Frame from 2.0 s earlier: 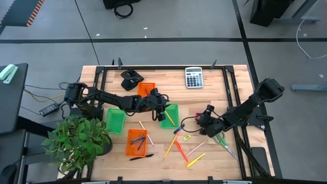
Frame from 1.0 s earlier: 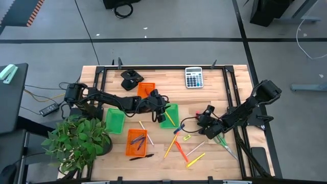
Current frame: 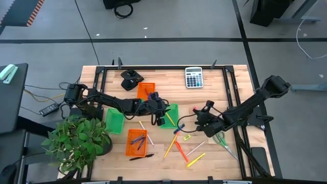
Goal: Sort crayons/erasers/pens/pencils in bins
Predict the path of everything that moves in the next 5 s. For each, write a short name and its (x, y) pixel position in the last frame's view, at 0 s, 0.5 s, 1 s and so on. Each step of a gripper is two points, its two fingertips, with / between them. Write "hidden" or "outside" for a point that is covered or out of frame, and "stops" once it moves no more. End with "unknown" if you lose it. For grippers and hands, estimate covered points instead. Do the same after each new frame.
pink eraser: (195, 109) hidden (160, 105) (149, 104) (149, 97) (148, 99) stops
robot's left gripper: (169, 106)/(170, 109) (162, 98)/(163, 102) (151, 97)/(152, 99) (144, 94)/(145, 95) (143, 97)/(144, 98) (143, 98)/(144, 99) (143, 100)/(144, 101) (144, 102)/(144, 103) (145, 106)/(145, 106) (148, 118)/(148, 118) (157, 127)/(157, 127)
robot's right gripper: (193, 110)/(193, 110) (182, 110)/(182, 109) (165, 109)/(165, 109) (149, 104)/(149, 104) (148, 99)/(148, 98) (149, 99)/(149, 95) (149, 96)/(150, 91) (166, 109)/(167, 103) (182, 132)/(182, 127) (194, 145)/(193, 139) (201, 148)/(200, 142)

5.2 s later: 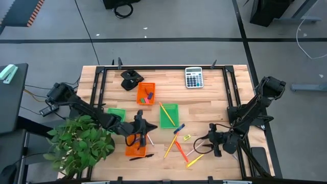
white pen: (195, 149) (195, 149) (195, 149) (195, 149) (195, 149) (195, 149) (195, 149) (195, 149) (195, 149) (192, 142) (184, 126)
robot's left gripper: (157, 127)/(157, 127) (158, 118)/(159, 119) (158, 116)/(159, 117) (159, 114)/(159, 116) (159, 115)/(159, 116) (159, 116)/(159, 117) (158, 117)/(159, 118) (159, 117)/(159, 118) (160, 115)/(160, 116) (160, 115)/(160, 117) (163, 118)/(163, 121)
robot's right gripper: (202, 146)/(201, 140) (203, 145)/(202, 138) (203, 144)/(203, 140) (203, 146)/(202, 140) (203, 152)/(201, 146) (190, 150)/(189, 143) (190, 160)/(189, 153) (193, 154)/(192, 149) (194, 151)/(194, 149) (189, 151)/(189, 149) (179, 127)/(179, 126)

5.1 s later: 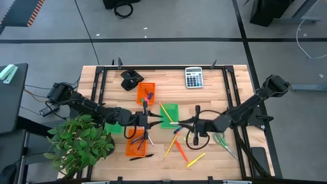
white pen: (182, 123) (179, 119) (176, 112) (175, 112) (175, 112) hidden hidden hidden hidden hidden (115, 126)
robot's left gripper: (163, 117)/(163, 121) (164, 111)/(163, 121) (165, 106)/(165, 115) (171, 107)/(172, 114) (174, 110)/(174, 114) (174, 111)/(174, 112) (172, 108)/(172, 108) (150, 104)/(151, 104) (133, 105)/(133, 105) (122, 110)/(123, 111) (121, 111)/(122, 113)
robot's right gripper: (178, 125)/(178, 123) (174, 120)/(174, 118) (171, 114)/(171, 112) (170, 114)/(170, 112) (170, 113)/(170, 112) (170, 114)/(170, 112) (171, 116)/(171, 112) (173, 118)/(173, 113) stops

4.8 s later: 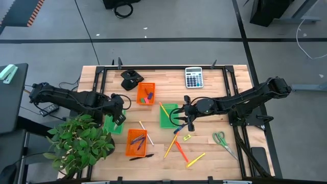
robot's left gripper: (121, 112)/(122, 113) (131, 107)/(132, 110) (149, 103)/(150, 105) (159, 116)/(159, 117) (165, 120)/(165, 121) (165, 119)/(165, 121) (165, 121)/(165, 124) (165, 121)/(165, 124) (166, 120)/(166, 123) (165, 125)/(165, 128) (164, 124)/(164, 127)
robot's right gripper: (174, 118)/(173, 114) (174, 118)/(173, 114) (176, 118)/(176, 114) (179, 125)/(179, 121) (183, 133)/(184, 129) (178, 146)/(179, 142) (177, 154)/(177, 149) (183, 156)/(183, 151) (197, 170)/(197, 165) (196, 166)/(195, 161) (196, 162)/(195, 158)

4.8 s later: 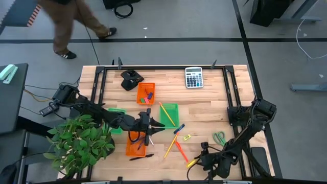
yellow pen: (196, 160) (195, 160) (195, 159) (194, 158) (191, 149) (184, 141) (177, 132) (170, 123) stops
robot's left gripper: (165, 126)/(165, 128) (163, 120)/(164, 122) (162, 120)/(163, 122) (162, 119)/(163, 121) (162, 126)/(162, 128) (165, 128)/(164, 134) (165, 124)/(165, 132) (167, 124)/(166, 132) (169, 121)/(168, 128) stops
robot's right gripper: (195, 163)/(194, 159) (196, 160)/(195, 155) (195, 160)/(194, 156) (194, 160)/(194, 158) (190, 150)/(190, 148) (177, 140)/(177, 138) (172, 132)/(172, 131) (169, 124)/(169, 123) (169, 127)/(169, 125) (169, 124)/(169, 123) (169, 125)/(169, 122)

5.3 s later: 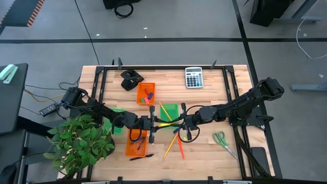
yellow pen: (170, 123) (170, 121) (154, 118) (138, 114) hidden (113, 112) (112, 113) (116, 122) (116, 122) hidden hidden
robot's left gripper: (169, 124)/(169, 126) (168, 120)/(168, 122) (162, 114)/(162, 116) (146, 111)/(147, 113) (130, 112)/(131, 113) (123, 112)/(124, 113) (113, 115)/(114, 116) (112, 115)/(114, 118) (125, 109)/(127, 113) (139, 110)/(140, 113) (154, 115)/(155, 119)
robot's right gripper: (169, 125)/(169, 123) (170, 122)/(170, 120) (173, 125)/(173, 120) (176, 125)/(175, 120) (176, 125)/(176, 121) (178, 129)/(178, 124) (178, 130)/(178, 125) (178, 130)/(178, 125) (178, 129)/(178, 124) (177, 127)/(176, 122) (178, 140)/(176, 135)

